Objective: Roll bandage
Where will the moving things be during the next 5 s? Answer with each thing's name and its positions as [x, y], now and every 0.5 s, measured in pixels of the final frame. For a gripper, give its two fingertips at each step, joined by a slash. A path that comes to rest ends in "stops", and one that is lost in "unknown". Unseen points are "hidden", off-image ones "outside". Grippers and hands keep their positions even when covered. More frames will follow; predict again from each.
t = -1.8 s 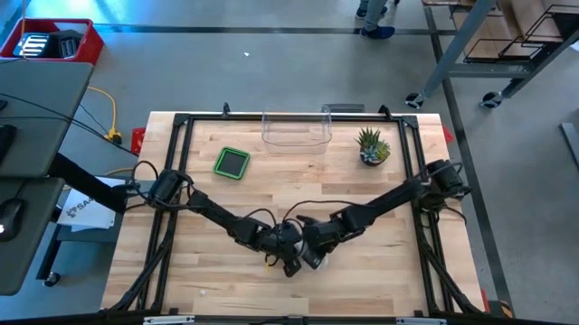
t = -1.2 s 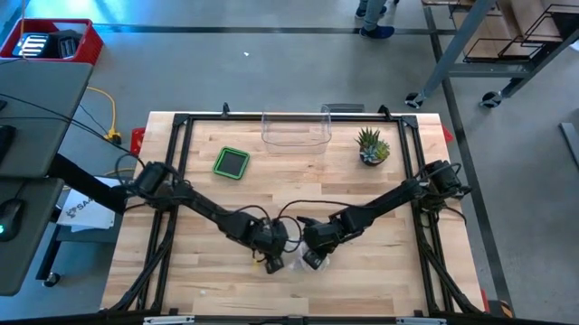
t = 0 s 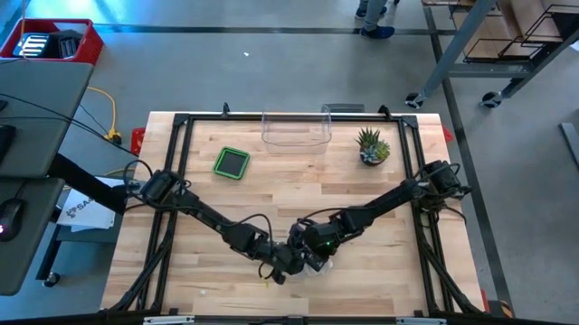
white bandage in clear wrapper: [308, 260] [308, 261] [308, 263] [308, 264] [308, 265] [308, 266] [310, 268] [313, 269] [315, 268] [313, 271] [310, 276]
robot's right gripper: [314, 258]/[315, 257] [315, 259]/[316, 258] [313, 259]/[314, 257] [313, 260]/[314, 259] [311, 263]/[312, 261] [313, 269]/[313, 267] [312, 273]/[316, 265] [316, 273]/[321, 264] stops

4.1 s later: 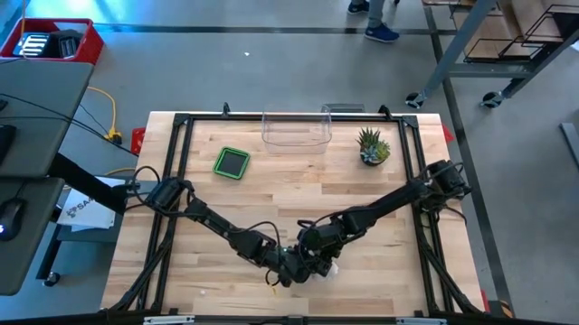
white bandage in clear wrapper: [315, 267] [312, 273] [309, 276] stops
robot's left gripper: [313, 259]/[313, 259] [313, 263]/[312, 265] [313, 257]/[309, 264] [307, 256]/[303, 264] [305, 253]/[302, 261] [304, 261]/[304, 270] [303, 259]/[303, 268] stops
robot's right gripper: [318, 271]/[322, 262] [317, 270]/[321, 261] [317, 269]/[321, 260] [318, 269]/[322, 260] [329, 258]/[333, 249] [330, 252]/[336, 244] [333, 252]/[339, 245] [335, 252]/[341, 244] [335, 251]/[340, 244] [338, 251]/[344, 243] [341, 249]/[346, 241]

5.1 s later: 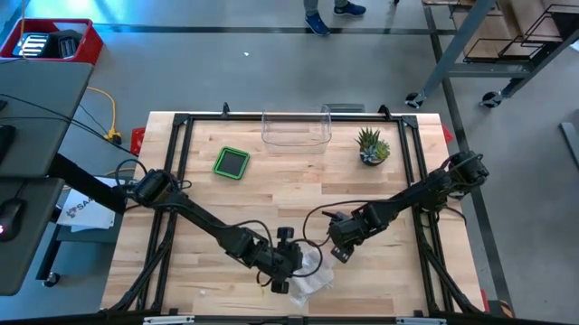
white bandage in clear wrapper: [308, 277] [308, 277] [308, 277] [308, 275] [299, 265] [283, 237] [285, 237] [283, 237] [282, 237] [280, 238] [275, 240]
robot's left gripper: [302, 257]/[301, 267] [302, 255]/[301, 264] [296, 253]/[295, 262] [290, 252]/[289, 261] [291, 242]/[290, 251] [259, 228]/[259, 237] [259, 229]/[260, 237] [239, 209]/[242, 217] [241, 218]/[244, 225] [250, 221]/[252, 228] [255, 223]/[257, 230]
robot's right gripper: [341, 249]/[346, 241] [342, 251]/[348, 242] [342, 274]/[349, 267] [330, 298]/[336, 292] [305, 291]/[312, 286] [275, 276]/[279, 272] [320, 253]/[329, 252] [317, 233]/[326, 232] [308, 233]/[317, 232] [297, 237]/[305, 236] [283, 240]/[292, 239]

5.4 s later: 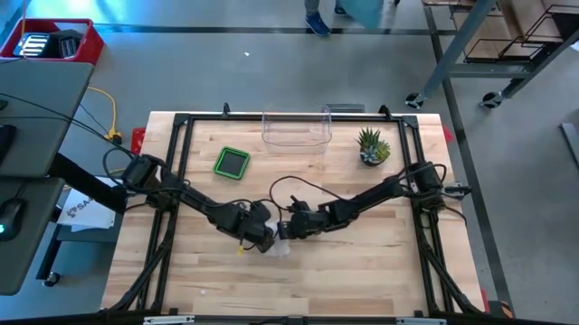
white bandage in clear wrapper: [275, 239] [275, 242] [276, 239] [284, 239] [289, 238] [291, 237] [292, 237] [293, 237] [294, 236] [291, 235] [289, 235]
robot's left gripper: [259, 224]/[263, 230] [264, 223]/[269, 229] [250, 208]/[254, 216] [285, 214]/[286, 222] [287, 220]/[288, 229] [293, 220]/[293, 229] [294, 220]/[293, 229] [299, 219]/[297, 228] [295, 228]/[294, 233] [297, 230]/[295, 235] [297, 237]/[296, 241]
robot's right gripper: [283, 233]/[284, 233] [284, 238]/[284, 238] [296, 237]/[296, 237] [303, 232]/[303, 232] [306, 229]/[306, 229] [308, 227]/[308, 227] [311, 226]/[311, 226] [312, 226]/[312, 226] [308, 225]/[308, 225] [304, 224]/[304, 224] [297, 233]/[297, 233]

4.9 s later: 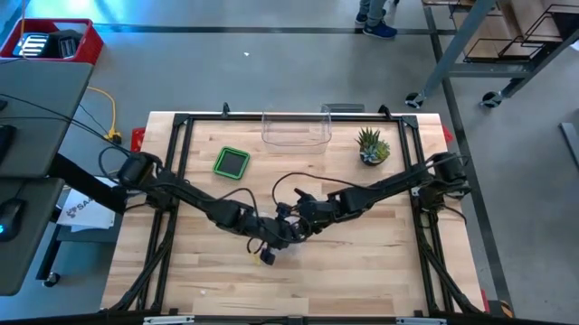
robot's left gripper: [298, 235]/[296, 239] [288, 238]/[287, 243] [289, 237]/[288, 241] [291, 238]/[289, 242] [290, 237]/[289, 241] [289, 234]/[289, 238] [298, 231]/[298, 235] [303, 243]/[303, 244] [298, 238]/[298, 238] [304, 231]/[304, 231] [287, 236]/[287, 236]
robot's right gripper: [297, 231]/[297, 231] [300, 234]/[300, 234] [304, 235]/[308, 231] [299, 233]/[307, 227] [300, 230]/[301, 229] [301, 230]/[301, 230] [299, 238]/[299, 238] [305, 240]/[305, 240] [309, 235]/[309, 235] [303, 238]/[303, 238] [280, 241]/[280, 241]

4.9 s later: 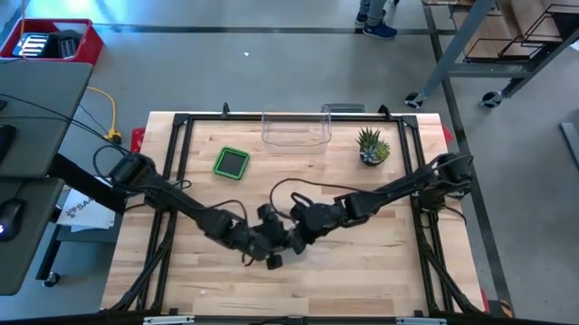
white bandage in clear wrapper: [287, 240] [284, 242] [287, 246] [292, 249] [293, 251] [292, 250] [290, 249] [292, 252] [293, 254] [290, 266] [288, 279]
robot's left gripper: [294, 235]/[294, 235] [273, 242]/[273, 242] [268, 242]/[268, 242] [267, 238]/[268, 246] [253, 231]/[255, 243] [253, 234]/[254, 245] [261, 245]/[261, 245] [258, 230]/[258, 230] [268, 232]/[268, 232] [269, 248]/[269, 248] [270, 273]/[270, 273]
robot's right gripper: [283, 241]/[283, 241] [269, 239]/[269, 239] [273, 247]/[273, 247] [276, 246]/[281, 243] [277, 249]/[283, 246] [304, 232]/[310, 226] [320, 250]/[327, 250] [326, 255]/[334, 254] [323, 261]/[330, 261] [313, 261]/[318, 262] [295, 279]/[301, 280]

